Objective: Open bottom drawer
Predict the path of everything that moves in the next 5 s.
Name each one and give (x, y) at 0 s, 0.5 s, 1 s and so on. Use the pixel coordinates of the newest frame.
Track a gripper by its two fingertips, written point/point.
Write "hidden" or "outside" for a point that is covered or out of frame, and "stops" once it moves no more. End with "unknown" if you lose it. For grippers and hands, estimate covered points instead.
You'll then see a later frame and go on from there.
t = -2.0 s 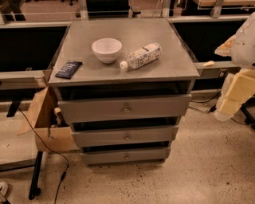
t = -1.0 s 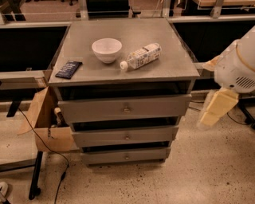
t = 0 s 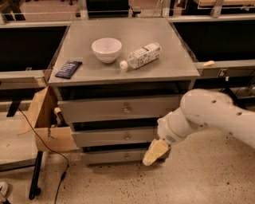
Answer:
white robot gripper with yellow fingers: (145, 163)/(158, 121) (143, 160)/(156, 119) (143, 163)/(155, 122) (148, 174)/(156, 137) (152, 182)/(158, 150) (145, 181)/(155, 153) (143, 180)/(153, 153) (143, 179)/(153, 153) (139, 175)/(149, 150) (135, 171)/(145, 146) (133, 168)/(143, 145)

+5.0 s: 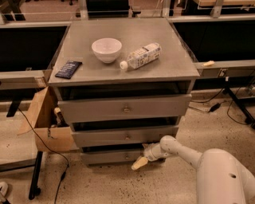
white robot gripper with yellow fingers: (133, 168)/(143, 145) (131, 167)/(142, 144) (130, 167)/(141, 143) (129, 167)/(140, 144) (128, 163)/(138, 144) (129, 159)/(137, 146) (132, 157)/(135, 151) (132, 157)/(134, 152) (132, 157)/(135, 152) (133, 159)/(135, 153) (134, 167)/(140, 151)

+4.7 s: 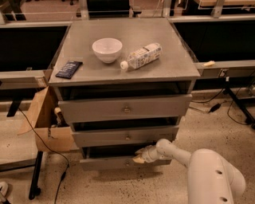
white robot gripper with yellow fingers: (133, 159)/(135, 153) (134, 170)/(142, 150) (135, 174)/(145, 149) (137, 169)/(145, 151) (139, 165)/(143, 157) (140, 167)/(143, 157) (141, 167)/(144, 158) (141, 168)/(144, 158) (141, 168)/(144, 158) (141, 174)/(146, 159) (141, 178)/(150, 154)

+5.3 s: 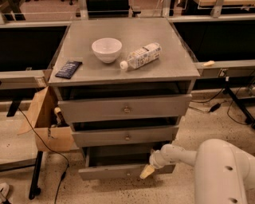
white robot gripper with yellow fingers: (141, 177)/(152, 150) (144, 166)/(150, 152) (144, 157)/(147, 151) (143, 152)/(144, 150) (141, 151)/(141, 149) (140, 153)/(141, 152) (141, 159)/(142, 157) (140, 160)/(141, 158) (140, 161)/(141, 159) (140, 162)/(144, 155) (140, 164)/(149, 149)

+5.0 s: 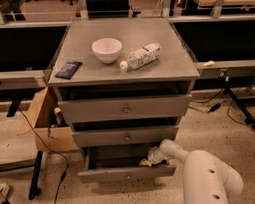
white robot gripper with yellow fingers: (140, 164)/(149, 149) (140, 165)/(150, 148) (141, 165)/(149, 151) (142, 164)/(147, 156) (143, 163)/(145, 161) (143, 163)/(145, 161) (143, 163)/(145, 161) (139, 164)/(140, 162) (137, 165)/(139, 163) (136, 165)/(137, 163) (135, 167)/(139, 161)

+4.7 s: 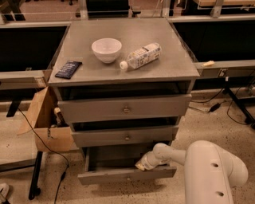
white robot gripper with yellow fingers: (135, 165)/(137, 163) (135, 168)/(140, 160) (135, 170)/(142, 156) (134, 170)/(142, 155) (134, 170)/(143, 155) (139, 166)/(144, 158) (144, 162)/(145, 160) (143, 163)/(144, 161) (144, 165)/(145, 163) (146, 166)/(147, 164) (147, 167)/(149, 164)

